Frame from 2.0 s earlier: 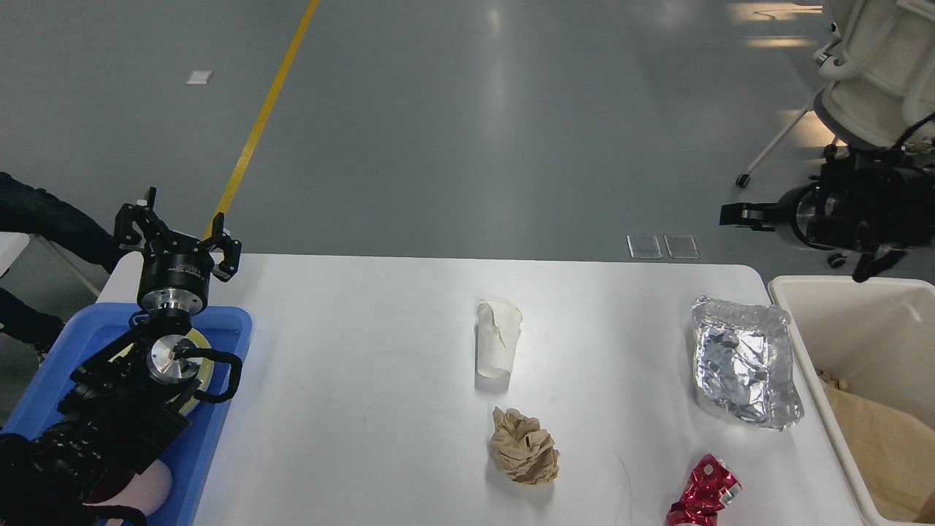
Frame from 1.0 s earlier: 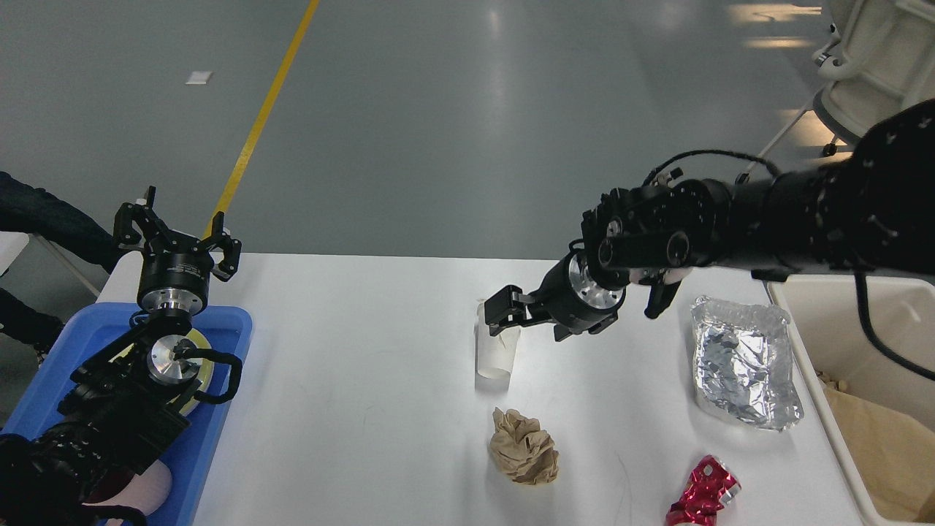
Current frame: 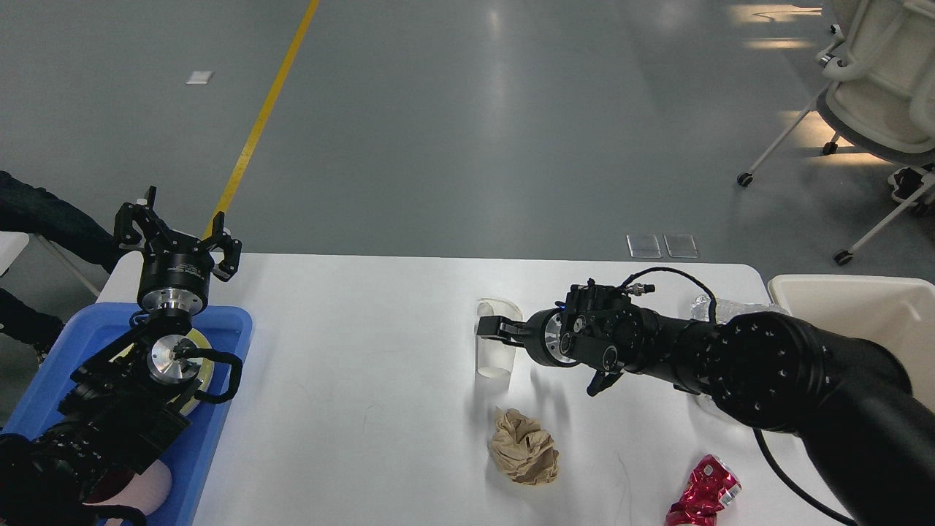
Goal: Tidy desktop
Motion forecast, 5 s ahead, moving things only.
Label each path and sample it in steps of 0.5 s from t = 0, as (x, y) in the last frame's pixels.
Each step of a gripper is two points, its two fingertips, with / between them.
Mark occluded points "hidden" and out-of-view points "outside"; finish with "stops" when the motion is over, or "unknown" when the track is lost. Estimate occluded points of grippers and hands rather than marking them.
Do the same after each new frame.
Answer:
white paper cup: (498, 340) (498, 340) (498, 340) (498, 340) (497, 337) (494, 330) (485, 333) (523, 261) (664, 157) (881, 269) (912, 355)
robot's right gripper: (483, 330)/(532, 344) (486, 339)/(534, 352) (484, 345)/(533, 354) (485, 350)/(532, 361) (486, 349)/(521, 356) (493, 342)/(507, 345) (495, 353)/(495, 353) (528, 279)/(528, 279) (660, 151)/(660, 151) (895, 281)/(895, 281) outside

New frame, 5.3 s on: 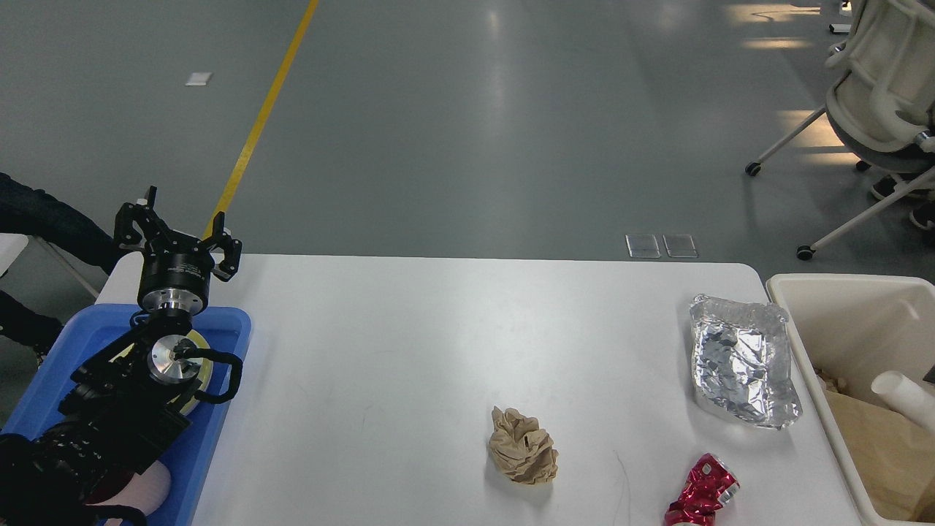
crumpled brown paper ball: (524, 447) (524, 447) (524, 447) (524, 447) (524, 447) (524, 449) (533, 440) (584, 349) (690, 240) (826, 281) (900, 354)
robot's right gripper: outside (762, 237)/(830, 244) (653, 285)/(728, 267) (562, 410)/(626, 402) (503, 440)/(561, 437) (496, 452)/(552, 452) (524, 461)/(524, 461) (572, 366)/(572, 366) (676, 190)/(676, 190) (857, 275)/(857, 275) (883, 356)/outside

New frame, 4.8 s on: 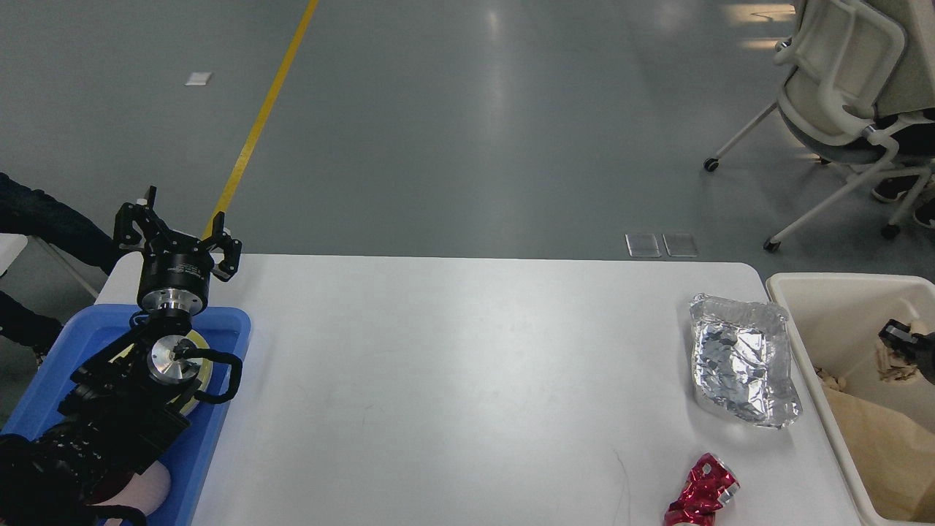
aluminum foil tray: (745, 362) (745, 362) (745, 362) (745, 362) (745, 362) (745, 362) (745, 362) (746, 355) (752, 317) (800, 166) (893, 223)
robot's right gripper: (881, 334)/outside (867, 348)/(930, 383) (768, 241)/(835, 257) (687, 247)/(762, 249) (721, 318)/(788, 327) (761, 348)/(825, 358) (759, 364)/(809, 374) (774, 383)/(774, 383) (774, 347)/(774, 347) (806, 208)/(806, 208) outside

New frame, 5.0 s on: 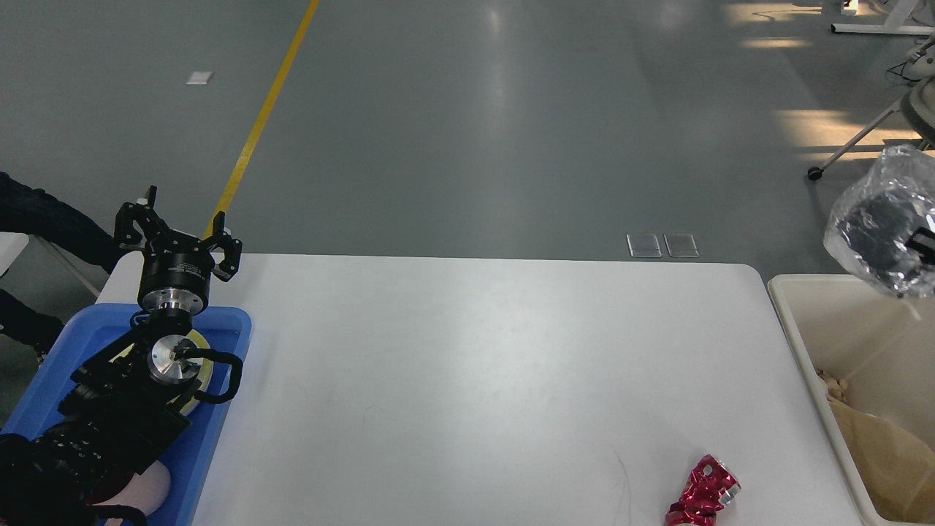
aluminum foil tray: (893, 222) (890, 386) (869, 400) (857, 398) (853, 397) (853, 397) hidden hidden hidden (853, 397) (853, 397)
crushed red can: (703, 494) (703, 494) (703, 494) (703, 494) (703, 494) (703, 494) (703, 494) (703, 494) (701, 495) (731, 293) (805, 208)
robot's right gripper: outside outside (816, 282)/(880, 307) (698, 287)/(768, 294) (708, 327)/(788, 327) (665, 484)/(734, 500) (661, 500)/(724, 522) (674, 491)/(709, 504) (688, 481)/(688, 481) (710, 293)/(710, 293) (797, 181)/(797, 181)

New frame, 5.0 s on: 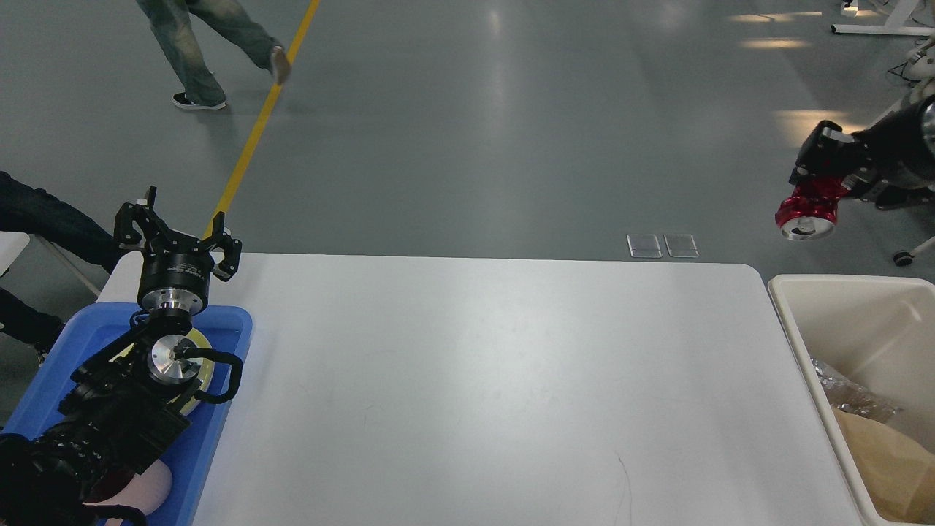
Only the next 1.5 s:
crushed red can: (811, 202) (927, 319) (919, 356) hidden
robot's right gripper: (811, 189)/(811, 189) outside outside (918, 272)/outside

